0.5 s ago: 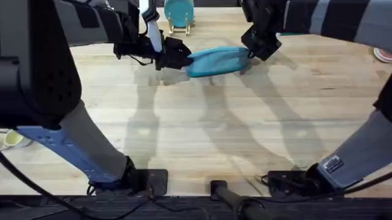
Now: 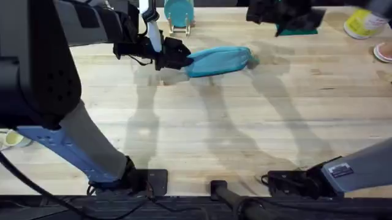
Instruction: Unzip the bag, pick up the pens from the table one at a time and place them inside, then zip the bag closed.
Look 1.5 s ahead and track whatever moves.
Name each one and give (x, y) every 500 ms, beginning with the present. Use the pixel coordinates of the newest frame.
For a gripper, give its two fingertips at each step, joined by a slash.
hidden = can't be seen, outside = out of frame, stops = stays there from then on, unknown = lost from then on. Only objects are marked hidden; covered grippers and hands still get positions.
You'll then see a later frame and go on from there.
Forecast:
robot's left gripper: (193, 58)/(193, 58) (193, 58)/(193, 58) (190, 47)/(194, 69) (188, 49)/(194, 68)
robot's right gripper: (262, 21)/(294, 25) (265, 47)/(299, 28) (264, 49)/(296, 28) (264, 50)/(295, 27)

